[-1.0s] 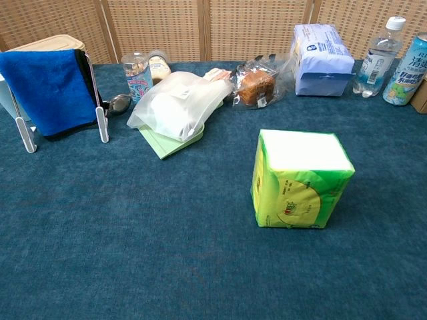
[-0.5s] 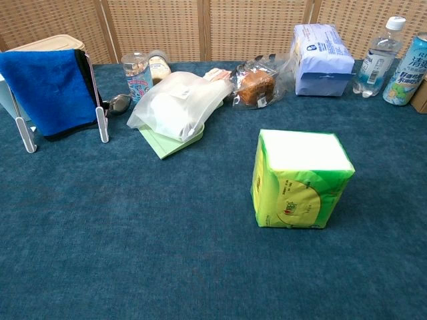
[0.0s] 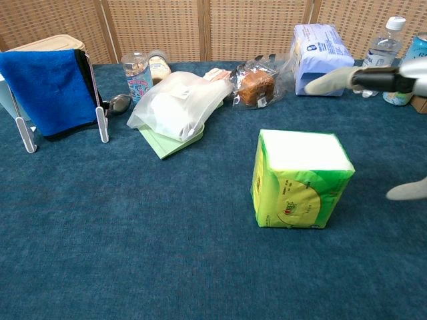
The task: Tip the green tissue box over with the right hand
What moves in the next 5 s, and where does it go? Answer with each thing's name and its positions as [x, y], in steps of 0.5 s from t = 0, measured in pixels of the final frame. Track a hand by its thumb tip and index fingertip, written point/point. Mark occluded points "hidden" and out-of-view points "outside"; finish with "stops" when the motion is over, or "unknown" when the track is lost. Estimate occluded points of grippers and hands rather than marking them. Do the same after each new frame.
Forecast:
green tissue box: [300, 178] [300, 178] [300, 178] [294, 163] [257, 130] [266, 151] [277, 161] [302, 158] [304, 161] [301, 157] [297, 155]
right robot hand: [387, 195]/[305, 89] [308, 211]/[234, 125] [275, 191]/[220, 137] [264, 166]/[223, 139] [238, 117]/[207, 85] [255, 146]/[216, 100] [302, 185]/[249, 111] [330, 175]/[278, 105] [318, 181]/[256, 119] [294, 172]/[240, 122] [278, 163]/[236, 130]

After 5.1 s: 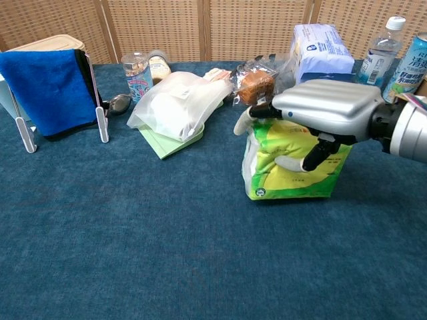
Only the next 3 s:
green tissue box: [296, 155] [273, 143] [277, 146] [302, 153] [325, 158] [339, 163] [340, 163]
right robot hand: [275, 160]/[236, 133] [262, 133]/[233, 104] [275, 126]/[251, 91] [306, 145]/[283, 90] [334, 163]/[310, 81] [365, 142]/[342, 54] [398, 125]/[376, 35]

